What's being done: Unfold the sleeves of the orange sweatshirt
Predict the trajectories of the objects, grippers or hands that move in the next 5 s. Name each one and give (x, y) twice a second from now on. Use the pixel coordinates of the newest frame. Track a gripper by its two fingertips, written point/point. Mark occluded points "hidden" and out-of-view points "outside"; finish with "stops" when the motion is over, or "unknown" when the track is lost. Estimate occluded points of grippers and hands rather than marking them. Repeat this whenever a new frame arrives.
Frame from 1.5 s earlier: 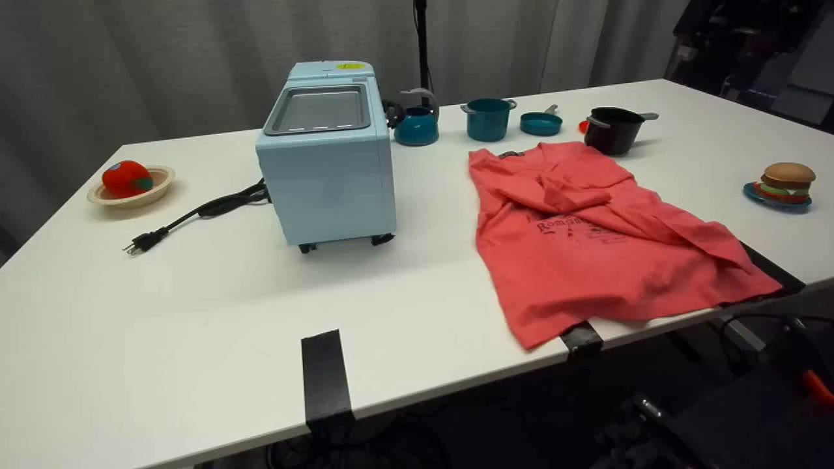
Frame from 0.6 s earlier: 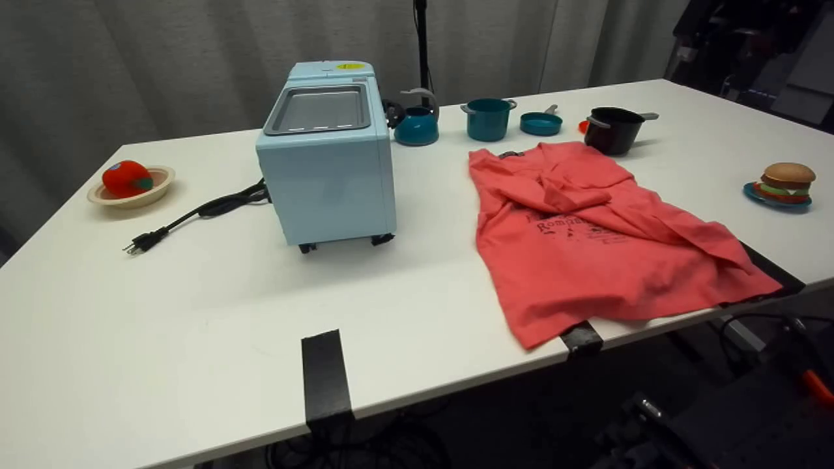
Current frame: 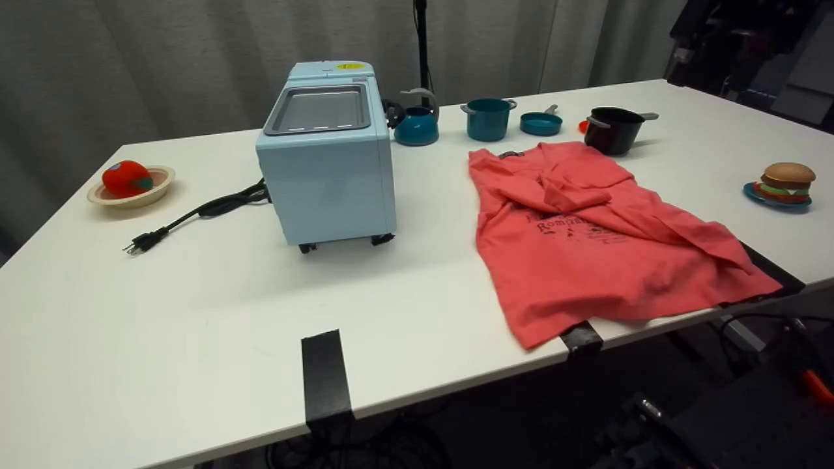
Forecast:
gripper: (736, 90)/(681, 85) (675, 100)/(626, 102) (619, 133)/(576, 139) (586, 166)/(547, 175) (575, 183)/(545, 192) (562, 190)/(552, 193) (574, 188)/(548, 196) (582, 183)/(544, 194) (575, 190)/(552, 196) (563, 195)/(562, 195) (555, 189)/(554, 189)

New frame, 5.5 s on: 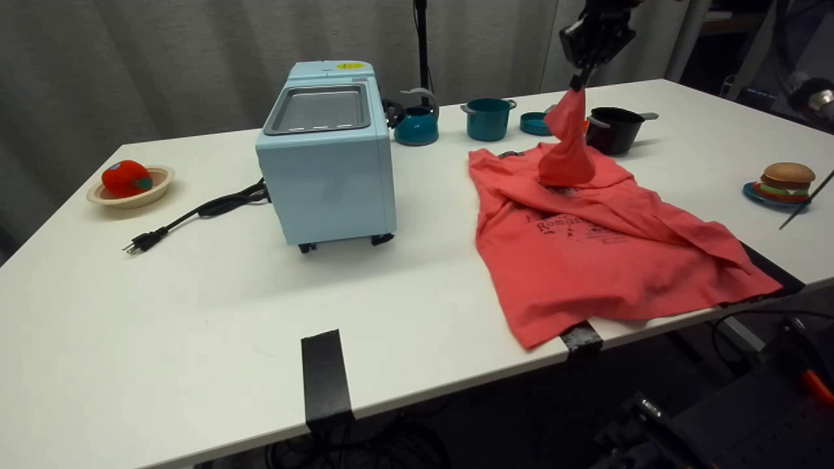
gripper: (577, 90)/(576, 91) (631, 34)/(630, 34) (708, 21)/(707, 21) (758, 5)/(756, 5) (773, 5)/(749, 7) outside/(716, 0) (743, 48)/(691, 55) (742, 113)/(702, 124) (733, 160)/(705, 174) (709, 184)/(686, 202) (706, 187)/(683, 205)

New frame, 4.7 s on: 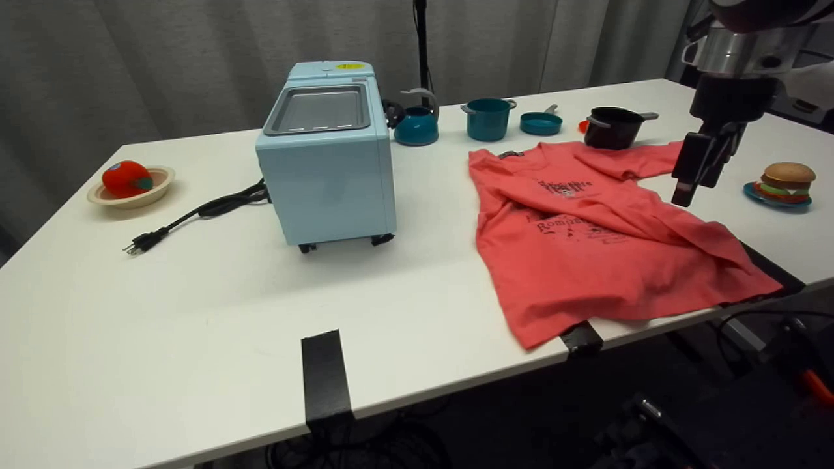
gripper: (706, 186)/(683, 204) (706, 194)/(683, 213) (704, 216)/(682, 234) (699, 241)/(688, 250) (691, 237)/(689, 238) (661, 209)/(659, 210) (592, 174)/(590, 175) (546, 169)/(546, 170) (550, 208)/(551, 209) (546, 199)/(551, 213) (547, 137)/(551, 153)

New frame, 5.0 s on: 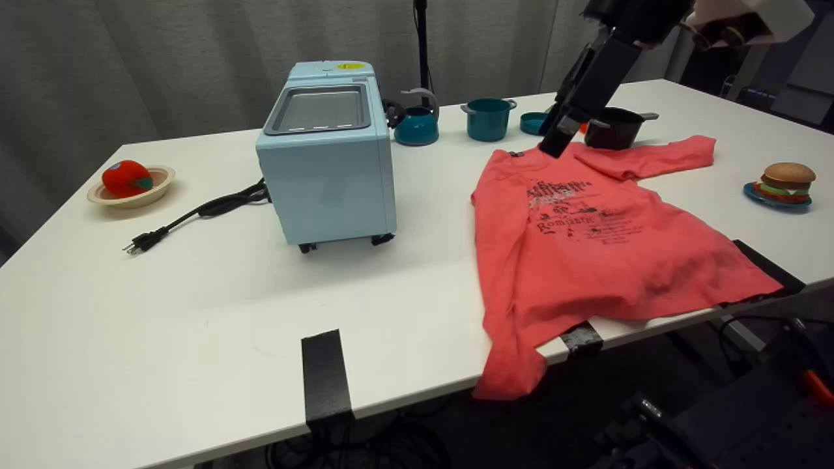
gripper: (547, 137)/(551, 153) (548, 130)/(550, 145) (544, 120)/(539, 137) (547, 129)/(530, 144) (532, 135)/(509, 146) (527, 154)/(503, 166) (521, 161)/(500, 171) (511, 168)/(504, 171) (506, 167)/(506, 167) (514, 165)/(502, 170) (521, 158)/(499, 167)

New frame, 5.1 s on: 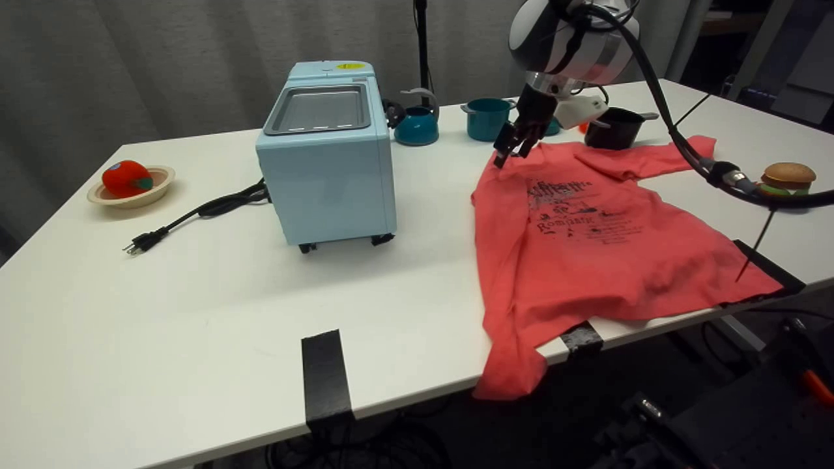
gripper: (521, 157)/(499, 167) (520, 155)/(499, 165) (519, 156)/(498, 166) (518, 160)/(496, 170) (518, 170)/(498, 178) (511, 178)/(503, 182) (508, 181)/(508, 181) (494, 161)/(493, 162) (479, 159)/(478, 159) (471, 158)/(471, 158) (466, 149)/(465, 149)

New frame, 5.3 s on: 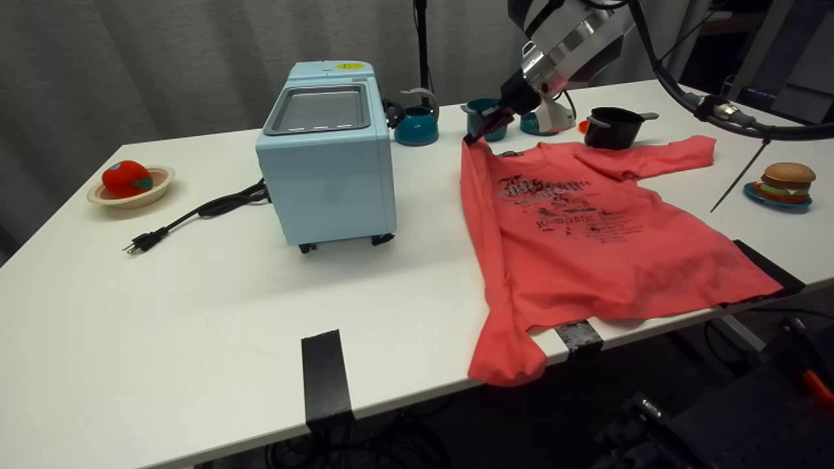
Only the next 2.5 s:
gripper: (468, 144)/(467, 145) (473, 142)/(465, 144) (486, 151)/(468, 155) (489, 130)/(469, 137) (524, 79)/(503, 90) (605, 15)/(583, 23)

